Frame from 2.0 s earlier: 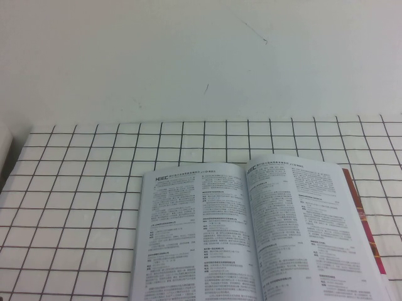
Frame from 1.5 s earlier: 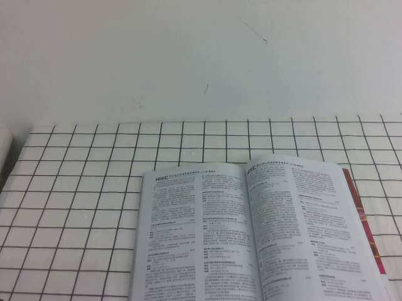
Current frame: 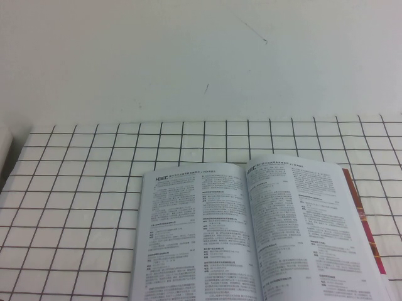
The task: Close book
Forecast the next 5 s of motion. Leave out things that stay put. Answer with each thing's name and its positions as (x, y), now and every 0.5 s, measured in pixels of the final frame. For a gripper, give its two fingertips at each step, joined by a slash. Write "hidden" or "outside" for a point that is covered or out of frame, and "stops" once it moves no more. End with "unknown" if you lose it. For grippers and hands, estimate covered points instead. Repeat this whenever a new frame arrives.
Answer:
left gripper: outside outside outside outside outside outside outside outside (64, 213)/(64, 226) (100, 214)/(101, 233) (117, 219)/(116, 240)
right gripper: outside outside outside outside outside outside outside outside (348, 217)/(353, 230) (266, 225)/(273, 236) (266, 232)/(274, 241)

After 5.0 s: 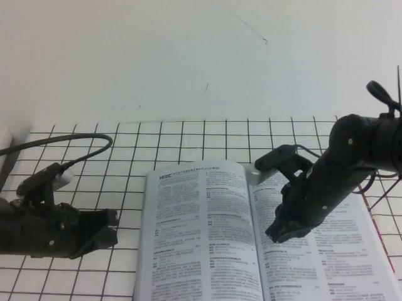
HEEC catalogue book: (260, 234) (266, 233) (278, 229) (293, 224) (308, 224) (320, 231) (325, 235) stops
left gripper: (117, 219)/(116, 240) (138, 228)/(139, 248) (176, 212)/(179, 228) (214, 180)/(222, 192) (233, 143)/(241, 154) (222, 98)/(222, 113) (155, 163)/(156, 175) (118, 235)/(122, 242) (100, 237)/(103, 244) outside outside
right gripper: (266, 232)/(274, 241) (266, 235)/(274, 244) (283, 203)/(292, 213) (312, 151)/(320, 161) (329, 120)/(337, 130) outside outside outside outside outside outside

